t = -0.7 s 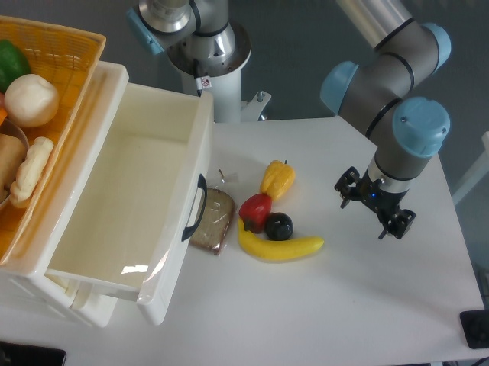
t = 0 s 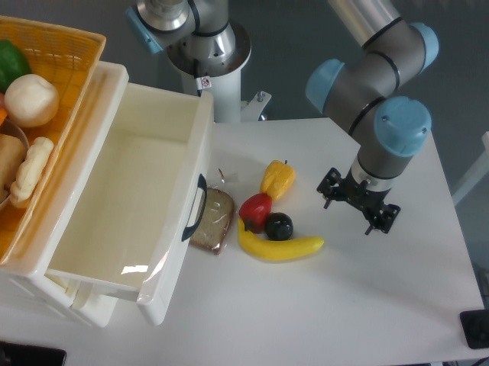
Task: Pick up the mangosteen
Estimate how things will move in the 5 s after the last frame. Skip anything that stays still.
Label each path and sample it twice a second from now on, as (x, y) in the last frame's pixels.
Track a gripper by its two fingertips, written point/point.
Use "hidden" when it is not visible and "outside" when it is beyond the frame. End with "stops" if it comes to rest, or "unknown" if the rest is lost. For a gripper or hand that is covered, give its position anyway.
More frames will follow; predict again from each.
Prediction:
dark round mangosteen: (279, 226) (279, 226) (279, 226) (279, 226) (279, 226) (278, 226) (278, 227) (277, 227) (282, 230) (301, 240) (328, 241)
gripper: (369, 230)/(331, 206) (323, 216)/(288, 192) (305, 232)/(271, 210) (301, 232)/(268, 212) (300, 229)/(264, 215) (298, 230)/(262, 219) (296, 228)/(263, 220) (293, 227)/(265, 221) (286, 228)/(277, 226) (304, 238)/(303, 238) (330, 241)/(330, 241)

